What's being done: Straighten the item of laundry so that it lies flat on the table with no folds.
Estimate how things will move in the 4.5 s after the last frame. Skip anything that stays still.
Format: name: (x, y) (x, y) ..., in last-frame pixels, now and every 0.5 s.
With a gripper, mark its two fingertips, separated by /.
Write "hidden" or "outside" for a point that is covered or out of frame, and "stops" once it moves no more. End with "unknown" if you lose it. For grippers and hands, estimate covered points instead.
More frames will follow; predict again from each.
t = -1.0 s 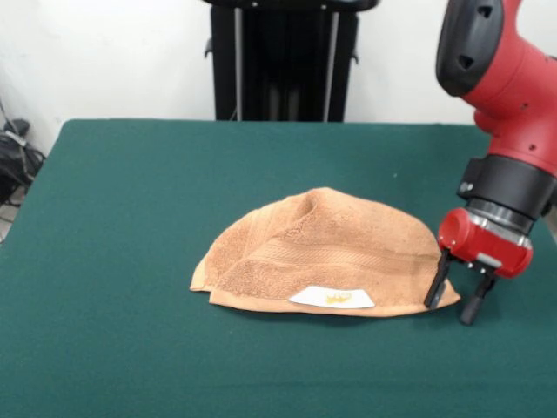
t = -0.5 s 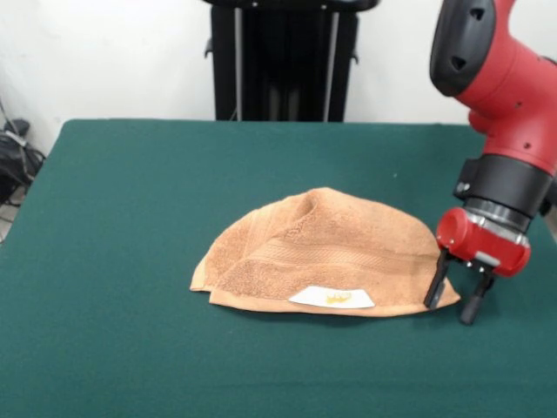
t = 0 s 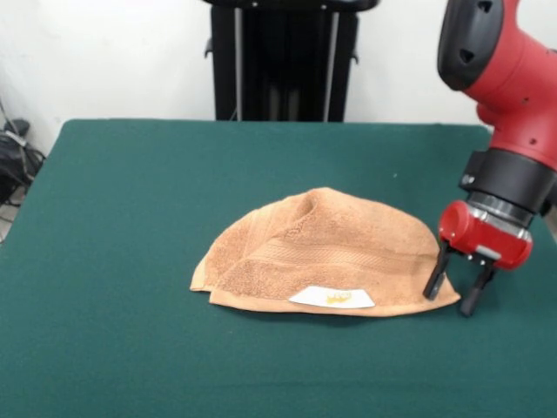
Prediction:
orange towel: (327, 257) (327, 257) (326, 257) (326, 257) (327, 256) (330, 253) (336, 251) (344, 250) (345, 250) (335, 250)
gripper: (464, 312)/(438, 302) (458, 300)/(432, 290) (446, 299)/(446, 299) (445, 299)/(445, 299) (446, 296)/(446, 296) (459, 276)/(459, 276) (483, 224)/(483, 224) (504, 197)/(504, 197) (502, 186)/(502, 186) (462, 181)/(462, 181)

